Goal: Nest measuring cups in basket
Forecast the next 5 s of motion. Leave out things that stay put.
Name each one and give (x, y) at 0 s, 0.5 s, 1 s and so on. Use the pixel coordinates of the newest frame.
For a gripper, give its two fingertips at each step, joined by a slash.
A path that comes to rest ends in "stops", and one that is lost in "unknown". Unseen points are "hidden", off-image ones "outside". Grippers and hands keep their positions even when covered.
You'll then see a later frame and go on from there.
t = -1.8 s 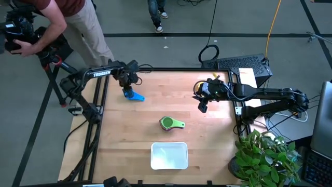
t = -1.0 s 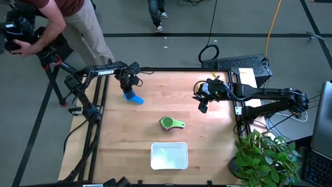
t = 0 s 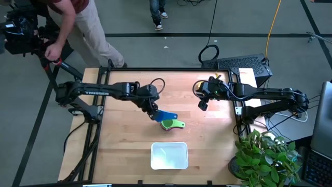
blue measuring cup: (164, 116) (172, 119) (171, 122) (170, 123) stops
yellow measuring cup: (203, 91) (203, 91) (203, 91) (203, 91) (203, 91) (203, 91) (203, 91) (204, 91) (205, 92) (205, 93) (190, 96)
robot's left gripper: (158, 113)/(158, 113) (164, 116)/(164, 116) (164, 119)/(164, 119) (164, 118)/(164, 119) (162, 117)/(164, 120) (158, 108)/(160, 113) (146, 97)/(147, 103) (141, 99)/(142, 104) stops
robot's right gripper: (195, 94)/(196, 91) (196, 94)/(197, 91) (196, 94)/(197, 91) (196, 94)/(197, 91) (196, 94)/(197, 91) (196, 92)/(197, 89) (199, 86)/(201, 84) (204, 84)/(206, 83) (203, 87)/(205, 86) (203, 88)/(203, 88) (188, 90)/(188, 90)

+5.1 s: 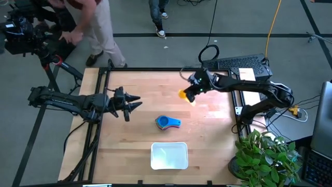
yellow measuring cup: (186, 97) (173, 108) (170, 121) stops
robot's right gripper: (184, 91)/(184, 91) (169, 103)/(169, 103) (166, 116)/(166, 116) (165, 116)/(165, 116) (164, 118)/(164, 115) (174, 124)/(172, 117) (173, 127)/(172, 114) (172, 128)/(171, 115) (172, 130)/(172, 117) (172, 129)/(172, 118) (172, 128)/(172, 121)

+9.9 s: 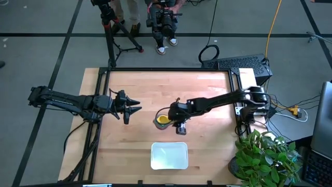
blue measuring cup: (168, 121) (170, 134) (171, 148) (169, 149) (169, 152) (172, 152) stops
yellow measuring cup: (168, 119) (170, 133) (171, 146) (169, 148) (169, 151) (172, 151) (174, 151) stops
green measuring cup: (168, 122) (169, 135) (170, 149) (169, 150) (169, 153) (172, 153) stops
red measuring cup: (167, 123) (169, 136) (170, 151) (169, 151) (169, 153) (171, 153) stops
robot's left gripper: (141, 103)/(142, 107) (141, 103)/(142, 107) (141, 103)/(142, 107) (141, 103)/(142, 107) (141, 103)/(142, 107) (141, 103)/(142, 107) (141, 103)/(142, 107) (135, 99)/(136, 103) (123, 96)/(123, 96) (129, 103)/(129, 103) (132, 107)/(132, 107)
robot's right gripper: (172, 126)/(172, 122) (175, 140)/(175, 136) (176, 153)/(176, 149) (175, 155)/(175, 151) (176, 156)/(175, 151) (181, 159)/(180, 154) (181, 153)/(180, 148) (188, 114)/(187, 111) (225, 98)/(225, 97) (215, 105)/(215, 105) (209, 109)/(209, 109)

